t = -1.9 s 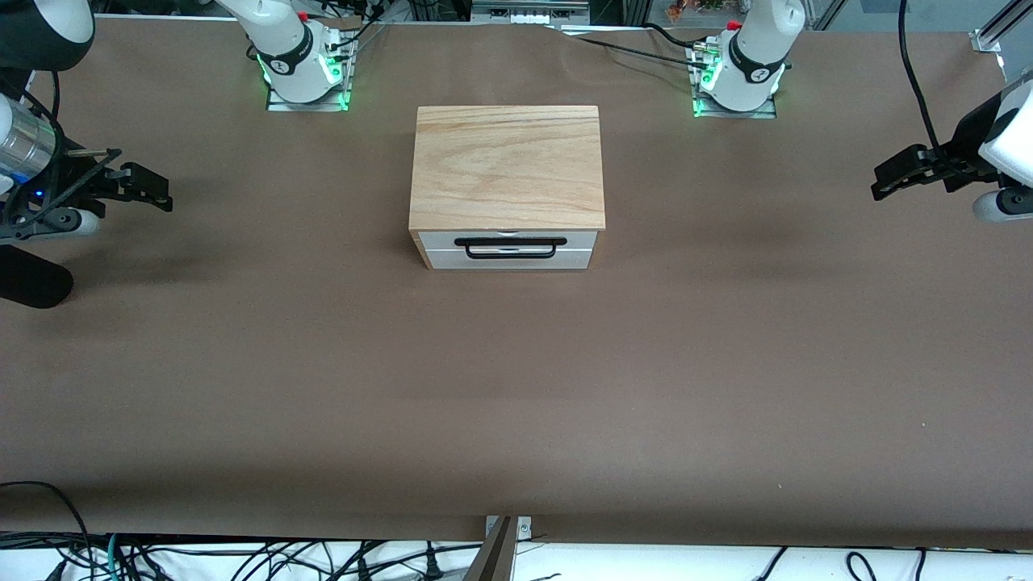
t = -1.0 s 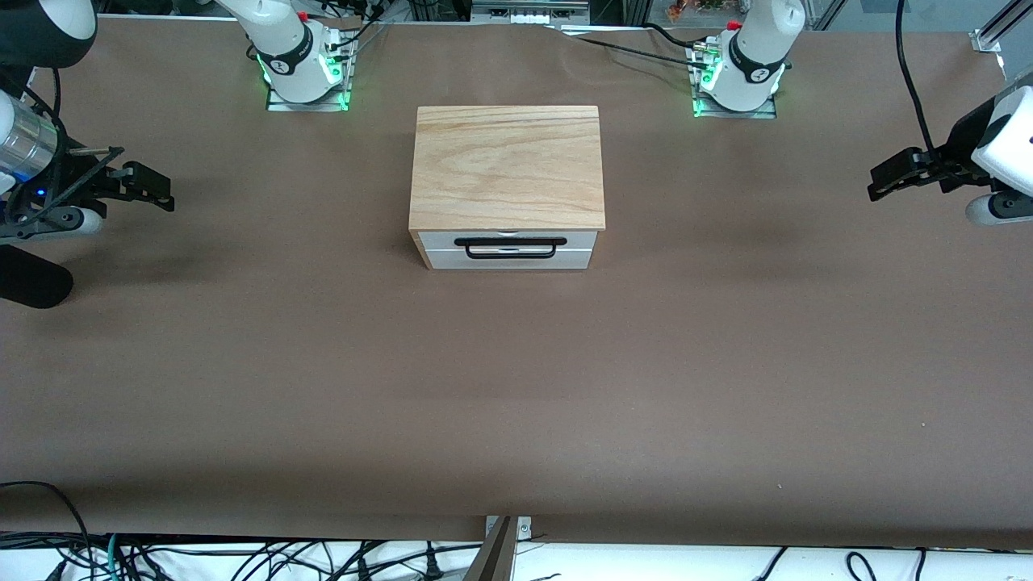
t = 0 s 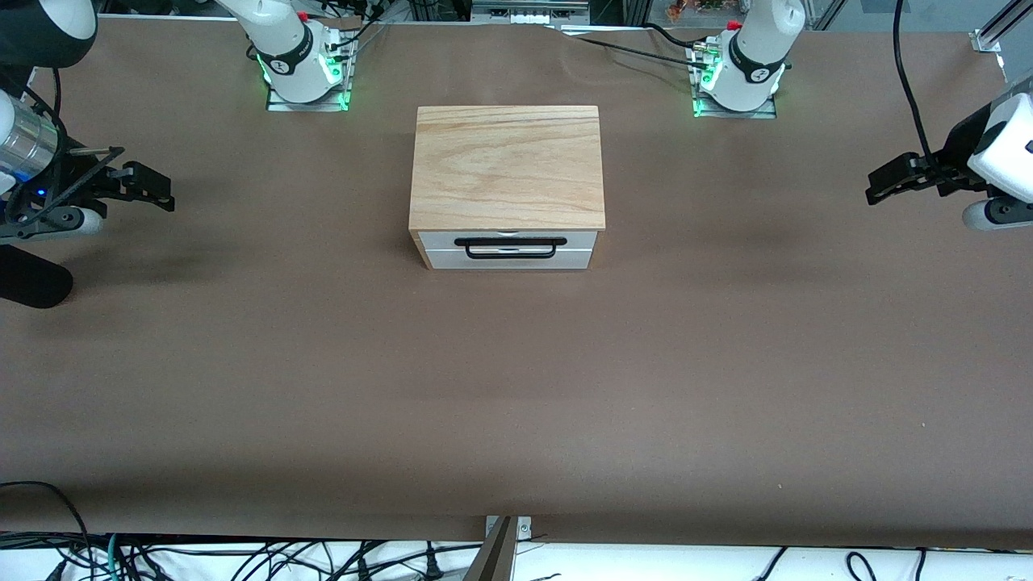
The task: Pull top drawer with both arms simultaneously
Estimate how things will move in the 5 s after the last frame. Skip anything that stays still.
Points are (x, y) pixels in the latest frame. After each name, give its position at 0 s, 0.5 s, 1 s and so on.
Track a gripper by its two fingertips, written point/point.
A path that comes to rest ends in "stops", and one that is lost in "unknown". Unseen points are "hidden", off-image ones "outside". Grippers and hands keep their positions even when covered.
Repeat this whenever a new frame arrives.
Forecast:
robot's left gripper: (870, 197)/(935, 190) (861, 227)/(924, 220) (825, 273)/(882, 267) (755, 296)/(800, 291) (689, 289)/(719, 296) (603, 280)/(619, 292) (569, 258)/(572, 276) (555, 254)/(558, 271) (539, 248)/(542, 260) stops
robot's right gripper: (108, 213)/(169, 206) (109, 213)/(170, 206) (195, 227)/(240, 216) (319, 226)/(343, 211) (388, 264)/(396, 246) (448, 263)/(447, 243) (478, 257)/(476, 239) (480, 255)/(479, 242) stops

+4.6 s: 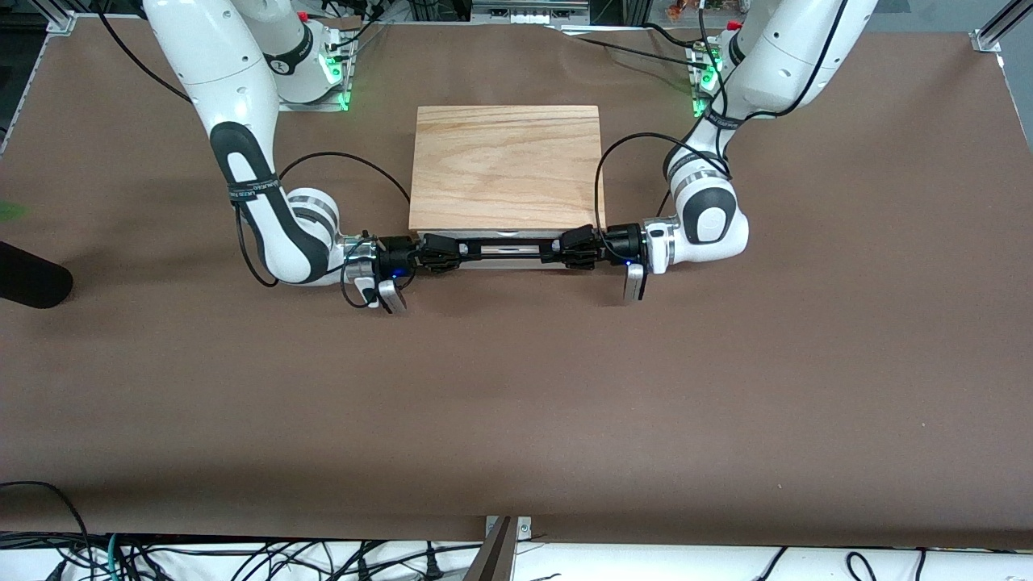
white-fronted top drawer with black handle: (507, 186) (507, 186) (507, 186) (507, 191) (507, 199) (508, 209) (508, 217) (508, 221) (509, 227) (510, 233) (510, 238)
robot's left gripper: (539, 250)/(540, 257) (538, 250)/(539, 255) (539, 251)/(540, 256) (540, 258)/(541, 262) (541, 266)/(541, 271) (542, 278)/(542, 282) (543, 285)/(543, 288) (544, 291)/(544, 295) (544, 295)/(544, 299) (545, 303)/(545, 306) (545, 309)/(545, 312)
robot's right gripper: (482, 252)/(482, 249) (482, 252)/(482, 249) (483, 253)/(482, 250) (483, 260)/(483, 257) (483, 268)/(483, 265) (484, 279)/(484, 276) (484, 286)/(484, 283) (484, 292)/(484, 289) (483, 296)/(483, 293) (484, 303)/(484, 300) (484, 310)/(484, 308)

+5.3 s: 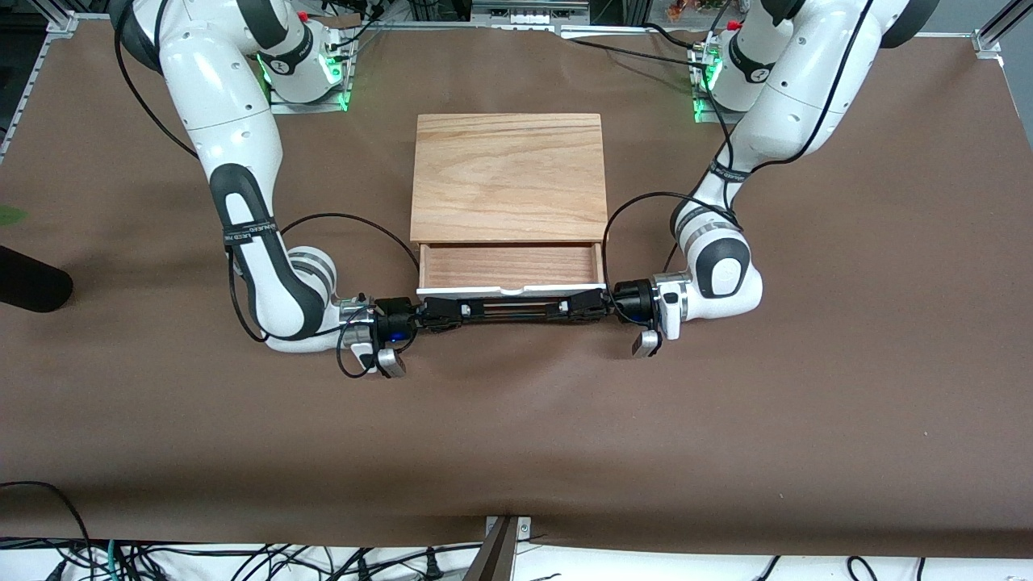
robot's left gripper: (546, 311)/(546, 314) (545, 313)/(546, 316) (548, 314)/(548, 316) (548, 314)/(549, 316) (593, 347)/(593, 349) (609, 344)/(608, 352) (630, 331)/(632, 340) (677, 301)/(700, 313) (737, 241)/(780, 255) (816, 189)/(877, 200) (840, 191)/(903, 198)
robot's right gripper: (485, 312)/(485, 309) (484, 314)/(484, 311) (433, 354)/(430, 348) (421, 354)/(416, 342) (376, 343)/(381, 331) (325, 324)/(351, 312) (242, 286)/(293, 269) (112, 287)/(177, 278) (103, 262)/(168, 258) (105, 240)/(165, 238) (110, 236)/(170, 233)

